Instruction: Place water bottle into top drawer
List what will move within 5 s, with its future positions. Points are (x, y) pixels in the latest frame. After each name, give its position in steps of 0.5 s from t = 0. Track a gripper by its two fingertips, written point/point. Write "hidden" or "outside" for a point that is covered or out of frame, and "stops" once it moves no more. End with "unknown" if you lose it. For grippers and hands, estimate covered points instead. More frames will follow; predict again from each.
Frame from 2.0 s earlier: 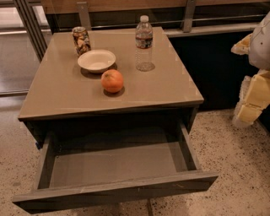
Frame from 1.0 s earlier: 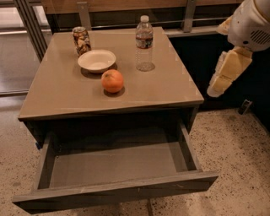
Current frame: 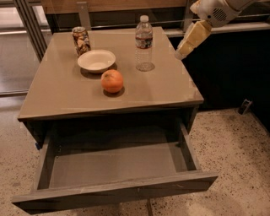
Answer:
robot gripper: (178, 57)/(191, 8) (175, 56)/(189, 9) (165, 51)/(181, 8) (152, 46)/(169, 7) (142, 46)/(158, 11) (138, 51)/(153, 18) (137, 55)/(150, 23) (135, 53)/(147, 26) (135, 49)/(142, 31) (135, 46)/(140, 34) (135, 46)/(139, 35)

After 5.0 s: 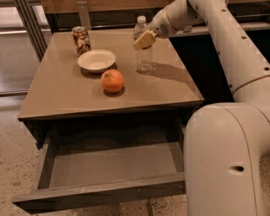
clear plastic water bottle: (143, 45) (146, 43) (149, 41) (151, 41) (154, 41) (155, 55) (156, 80) (152, 88) (144, 118) (142, 127) (140, 135)
robot gripper: (135, 46)/(139, 35) (137, 45)/(142, 33) (139, 43)/(144, 31) (140, 43)/(146, 30) (143, 43)/(149, 30) (142, 58)/(149, 43) (142, 81)/(150, 65) (138, 90)/(146, 73) (131, 121)/(140, 102) (129, 130)/(138, 111) (127, 138)/(136, 119)

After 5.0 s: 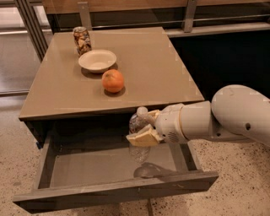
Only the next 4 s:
clear plastic water bottle: (140, 135) (138, 138) (137, 142) (136, 146) (135, 147) stops
robot gripper: (127, 138)/(136, 119) (126, 143)/(135, 124) (126, 146)/(134, 128) (125, 148)/(133, 131) (125, 149)/(132, 133) (126, 150)/(133, 133) (126, 150)/(133, 133) (126, 153)/(135, 129) (126, 163)/(143, 120)

